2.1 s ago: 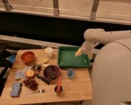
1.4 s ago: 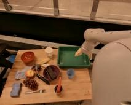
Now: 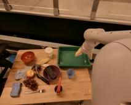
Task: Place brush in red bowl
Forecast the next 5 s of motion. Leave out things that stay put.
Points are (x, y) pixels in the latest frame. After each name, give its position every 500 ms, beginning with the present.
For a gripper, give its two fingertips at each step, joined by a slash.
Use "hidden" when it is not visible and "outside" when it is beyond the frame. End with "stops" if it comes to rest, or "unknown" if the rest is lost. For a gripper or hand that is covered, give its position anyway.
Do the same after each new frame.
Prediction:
robot's right gripper: (77, 55)/(91, 58) (71, 56)/(85, 56) (60, 57)/(74, 55) (59, 58)/(72, 56) (45, 59)/(58, 55) (42, 59)/(55, 56) (38, 61)/(50, 57) (30, 67)/(42, 61) (29, 68)/(41, 62) (32, 70)/(44, 64) (31, 73)/(43, 68)

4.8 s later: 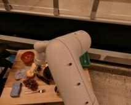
dish brush with black handle: (40, 75) (40, 75) (40, 75) (40, 75) (40, 75) (40, 75) (39, 75) (38, 73) (38, 68) (33, 64) (28, 60)
robot's right gripper: (33, 72)/(44, 66) (30, 75)/(42, 69) (29, 76)/(41, 70) (32, 76)/(44, 70) (33, 75)/(46, 70) (33, 76)/(43, 71) (36, 75)/(39, 74) (36, 73)/(39, 72) (36, 67)/(39, 66) (35, 62)/(37, 61) (27, 59)/(29, 57)

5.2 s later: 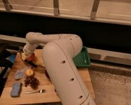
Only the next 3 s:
dish brush with black handle: (26, 59) (26, 59) (29, 60) (31, 61) (32, 62) (34, 63) (37, 62)
red bowl: (28, 58) (28, 58) (28, 58) (29, 58) (30, 59) (30, 59) (31, 59)
robot's right gripper: (24, 58)/(27, 57) (24, 58)/(27, 57) (28, 60)/(30, 59) (30, 60)/(34, 58) (24, 59)/(33, 54) (23, 58)/(33, 52) (29, 54)/(39, 48)

